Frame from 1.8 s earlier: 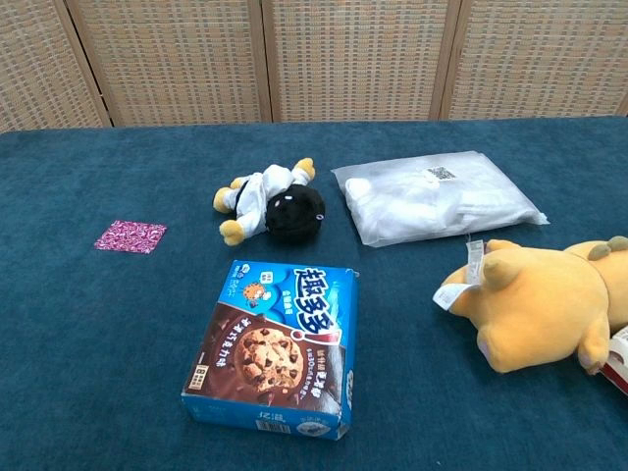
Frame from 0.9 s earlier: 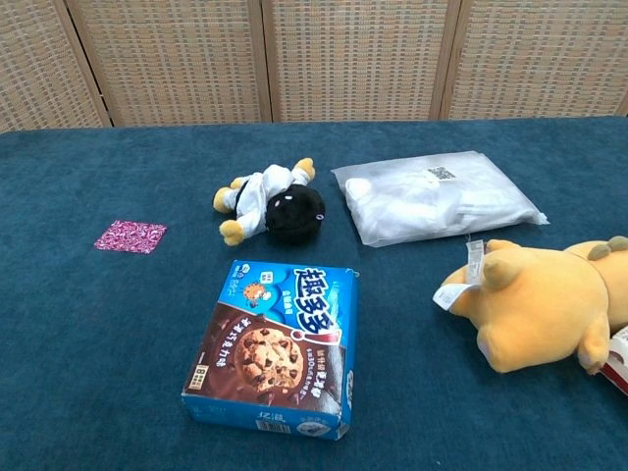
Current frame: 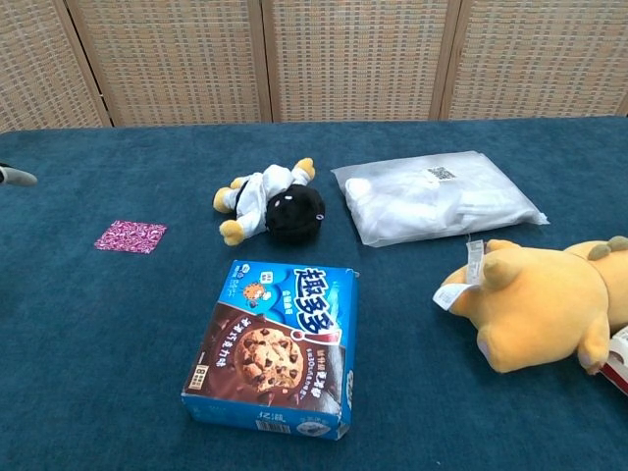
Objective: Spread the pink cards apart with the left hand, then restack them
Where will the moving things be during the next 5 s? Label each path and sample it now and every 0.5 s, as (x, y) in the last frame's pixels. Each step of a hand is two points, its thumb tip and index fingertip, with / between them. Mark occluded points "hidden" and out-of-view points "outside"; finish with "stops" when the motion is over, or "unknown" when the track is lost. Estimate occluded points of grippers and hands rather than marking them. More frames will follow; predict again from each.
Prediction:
pink patterned card: (130, 236) (130, 236) (130, 236) (130, 236) (127, 236) (106, 237) (64, 239) (36, 243) (30, 243) stops
pink patterned card: (130, 237) (130, 237) (130, 237) (130, 237) (129, 237) (121, 237) (107, 237) stops
left robot hand: (0, 226)/(35, 181) (29, 235)/(79, 199) (63, 251)/(110, 219) (96, 261)/(137, 228) (100, 270)/(138, 234) (79, 277)/(119, 238) (35, 281)/(80, 241) (8, 278)/(53, 239) (41, 266)/(84, 227) (62, 264)/(103, 227) (72, 268)/(112, 232)

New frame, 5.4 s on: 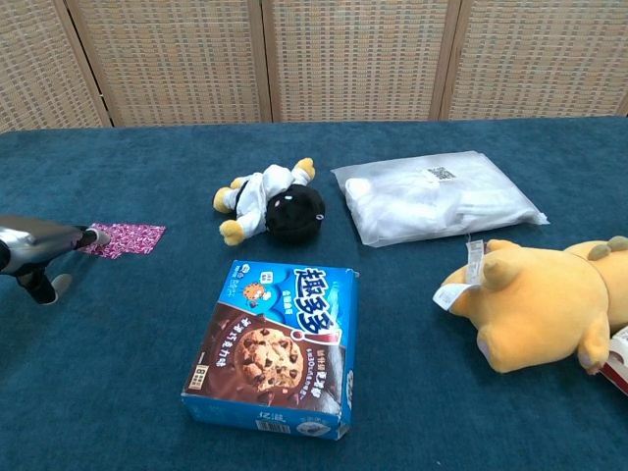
pink patterned card: (102, 240) (96, 251) (103, 264) (99, 269) (95, 270) stops
left robot hand: (68, 277)/(109, 239) (59, 291)/(102, 250) (61, 303)/(105, 262) (50, 316)/(97, 273) (43, 306)/(91, 257) (45, 260)/(82, 196) (55, 209)/(76, 130) (109, 203)/(133, 145) (109, 229)/(136, 166) (106, 239)/(129, 194) (111, 248)/(131, 208)

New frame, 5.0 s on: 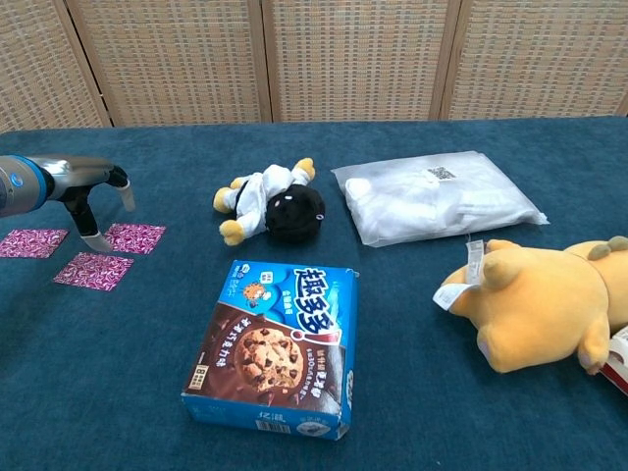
pink patterned card: (130, 237) (130, 237) (130, 237) (130, 237) (130, 237) (129, 238) (125, 238) (123, 236) (115, 228) (90, 220) (38, 221)
left robot hand: (111, 248)/(132, 209) (119, 250)/(138, 213) (122, 251)/(141, 216) (124, 254)/(141, 220) (123, 255)/(138, 223) (121, 253)/(136, 223) (120, 253)/(133, 224) (117, 249)/(130, 221) (106, 241)/(120, 213) (81, 234)/(96, 206) (27, 234)/(43, 206)

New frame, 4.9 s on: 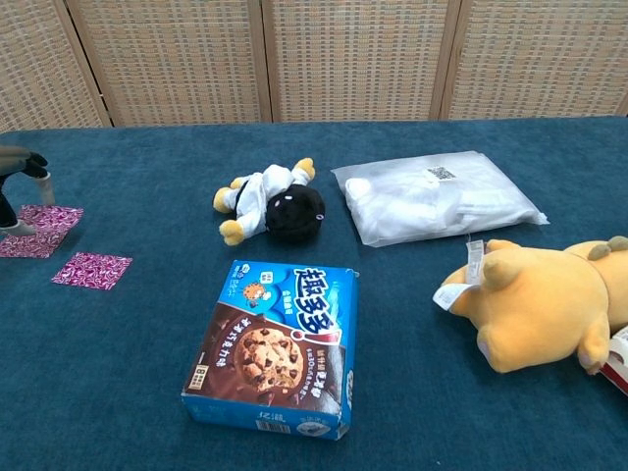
pink patterned card: (45, 219) (19, 226) (21, 227) (20, 230) (23, 237) (30, 244) stops
left robot hand: (34, 232)/(50, 204) (8, 239)/(23, 211) (8, 240)/(24, 212) (8, 243)/(22, 216) (9, 244)/(23, 214) (16, 243)/(31, 208) (48, 256)/(68, 218) (81, 280)/(105, 238) (80, 284)/(106, 243) (80, 288)/(107, 246) (78, 290)/(104, 251)

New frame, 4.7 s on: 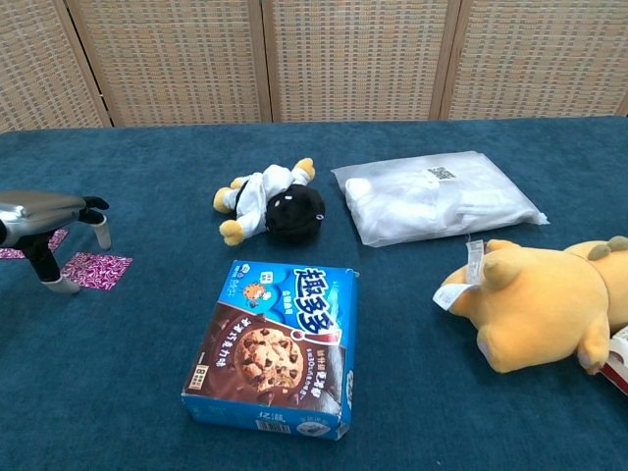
pink patterned card: (91, 271) (91, 271) (89, 274) (88, 273) (85, 269) (70, 251) (35, 232) (22, 231) (20, 236) (22, 240) (29, 243)
left robot hand: (78, 289)/(106, 248) (78, 290)/(103, 253) (77, 291)/(100, 256) (76, 289)/(98, 255) (74, 284)/(95, 251) (58, 264)/(78, 234) (23, 246)/(38, 216) (10, 246)/(24, 215) (8, 251)/(21, 221) (6, 251)/(20, 220) (5, 249)/(23, 214)

